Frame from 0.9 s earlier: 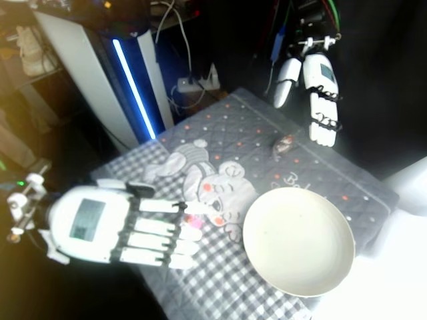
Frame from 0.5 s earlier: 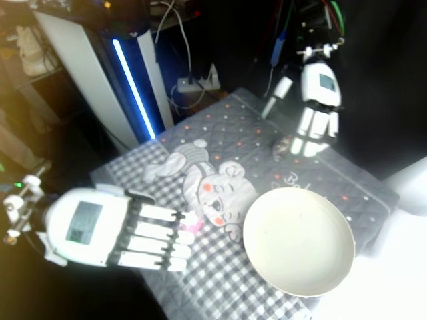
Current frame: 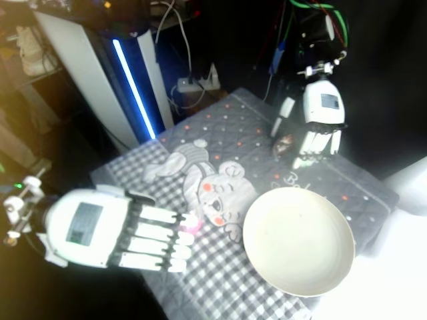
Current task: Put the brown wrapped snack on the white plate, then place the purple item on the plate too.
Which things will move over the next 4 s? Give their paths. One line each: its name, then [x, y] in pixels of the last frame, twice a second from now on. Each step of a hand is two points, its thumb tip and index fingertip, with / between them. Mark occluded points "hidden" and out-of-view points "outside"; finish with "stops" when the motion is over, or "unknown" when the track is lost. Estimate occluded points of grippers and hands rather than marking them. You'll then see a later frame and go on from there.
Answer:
brown wrapped snack: [283, 146] [296, 145] [285, 176] [275, 208] [268, 227] [268, 227] [268, 227] hidden hidden
pink-purple wrapped item: [191, 223] [191, 223] hidden hidden hidden hidden hidden hidden [300, 267]
left robot hand: [155, 202]/[197, 221] [157, 201]/[199, 219] [168, 207]/[206, 221] [179, 214]/[213, 224] [190, 217]/[221, 224] [202, 217]/[232, 220] [243, 214]/[268, 209] [274, 191]/[352, 210] [244, 141]/[352, 151]
right robot hand: [273, 135]/[296, 167] [290, 137]/[305, 154] [280, 130]/[305, 154] [270, 122]/[305, 154] [263, 118]/[303, 154] [261, 119]/[298, 154] [261, 120]/[294, 153] [259, 114]/[293, 147] [261, 103]/[298, 134]

